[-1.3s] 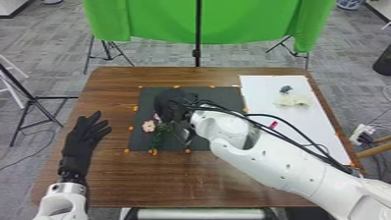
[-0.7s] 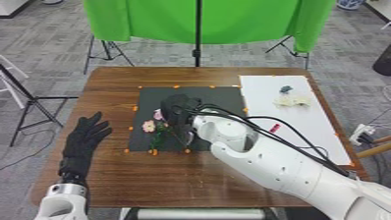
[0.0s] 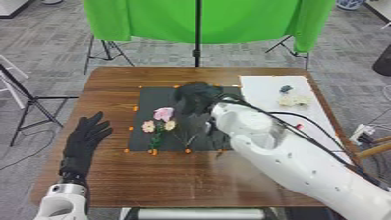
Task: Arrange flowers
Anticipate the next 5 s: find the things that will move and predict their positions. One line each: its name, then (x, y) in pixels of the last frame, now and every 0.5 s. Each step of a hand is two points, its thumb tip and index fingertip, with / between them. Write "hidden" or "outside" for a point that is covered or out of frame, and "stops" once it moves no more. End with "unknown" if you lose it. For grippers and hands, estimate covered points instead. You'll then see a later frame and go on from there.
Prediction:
cream flower cluster: (283, 101) (283, 101) hidden (225, 95) (203, 104) (187, 117) (186, 121) stops
white carnation: (301, 101) hidden hidden (301, 101) (301, 101) (301, 101) (301, 101) (301, 101) (301, 101) (299, 99) (289, 91)
right hand: (181, 113)/(174, 103) (268, 97)/(274, 79) (282, 109)/(283, 100) (243, 100)/(244, 92) (205, 104)/(205, 97) (188, 116)/(189, 109) (188, 119)/(190, 111) (212, 114)/(215, 106) (259, 108)/(263, 101) (295, 101)/(299, 95) (284, 92)/(288, 86)

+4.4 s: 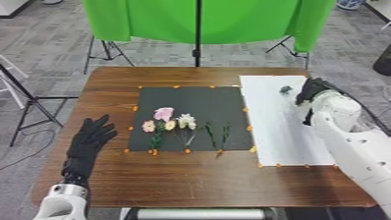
white carnation: (301, 101) (291, 93) (245, 99) (219, 114) (218, 120) stops
small dark blue flower: (285, 90) hidden (285, 90) (285, 90) (285, 90) hidden hidden (282, 97) (267, 103) (236, 124) (232, 133)
left hand: (88, 119)/(108, 115) (87, 120)/(107, 116) (89, 119)/(107, 115) (90, 120)/(108, 115) (91, 121)/(109, 116) (92, 122)/(109, 116) (92, 122)/(110, 116) (93, 121)/(110, 116) (94, 121)/(112, 116) (98, 122)/(115, 117) (99, 122)/(117, 117)
right hand: (298, 103)/(301, 97) (286, 94)/(290, 88) (244, 100)/(244, 93) (221, 113)/(217, 106) (219, 120)/(217, 112) (232, 98)/(234, 85) (268, 97)/(273, 87) (280, 99)/(280, 93) (269, 106)/(265, 101) (239, 125)/(237, 120) (232, 134)/(233, 126)

